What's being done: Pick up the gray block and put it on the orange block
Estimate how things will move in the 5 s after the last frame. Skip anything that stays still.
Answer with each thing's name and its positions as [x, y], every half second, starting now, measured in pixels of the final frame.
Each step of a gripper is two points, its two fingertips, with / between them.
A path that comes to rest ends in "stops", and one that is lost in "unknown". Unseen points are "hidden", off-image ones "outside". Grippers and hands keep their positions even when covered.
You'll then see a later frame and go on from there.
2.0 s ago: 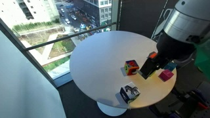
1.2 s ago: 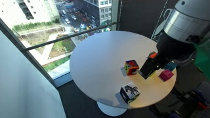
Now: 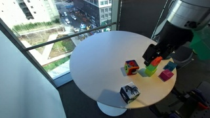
gripper: [163, 58]/[147, 64] [164, 48]/[148, 52] [167, 41]/[151, 43] [171, 38]/[157, 41] [170, 38]/[158, 41] [170, 39]/[158, 41] [171, 40]/[159, 43] [176, 39]/[164, 41] [180, 41]/[168, 43] [181, 46]/[171, 49] [178, 52]/[169, 55]

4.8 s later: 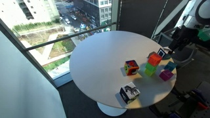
gripper: [179, 50]/[170, 54] [178, 52]/[169, 56] [178, 53]/[169, 56] [174, 54]/[164, 56] [168, 51]/[158, 54] [163, 51]/[154, 54] [159, 51]/[150, 54] [158, 50]/[149, 53] [159, 51]/[150, 54] [159, 53]/[150, 55] [158, 53]/[150, 56]

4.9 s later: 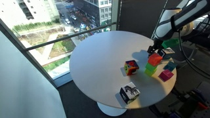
gray block: [152, 56] [153, 54] [154, 51] [158, 43] [165, 36] [172, 34] [175, 36] [176, 39] [176, 41] [172, 45] [167, 49]
gripper: [158, 53]/[150, 56] [156, 55]/[151, 56] [157, 49]/[152, 51] [161, 41]/[156, 43] [170, 35]/[164, 37] [176, 34]/[170, 36] [179, 38]/[173, 40] [178, 40]/[172, 43] [178, 40]/[172, 43] [176, 42]/[170, 44] [171, 45]/[166, 48]

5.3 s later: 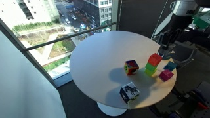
gray block: [165, 51] [164, 52] [162, 53] [161, 53] stops
gripper: [170, 46]/[165, 49] [169, 47]/[163, 51] [167, 49]/[161, 52] [165, 50]/[160, 53] [164, 50]/[159, 53] [164, 50]/[158, 53] [163, 50]/[158, 53] [164, 50]/[158, 53] [166, 48]/[156, 53] [166, 47]/[156, 53] [168, 46]/[159, 52]

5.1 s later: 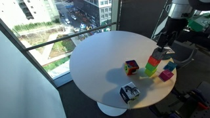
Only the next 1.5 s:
gripper: [170, 46]/[160, 51] [178, 42]/[169, 48] [191, 39]/[182, 45] [202, 32]/[192, 37]

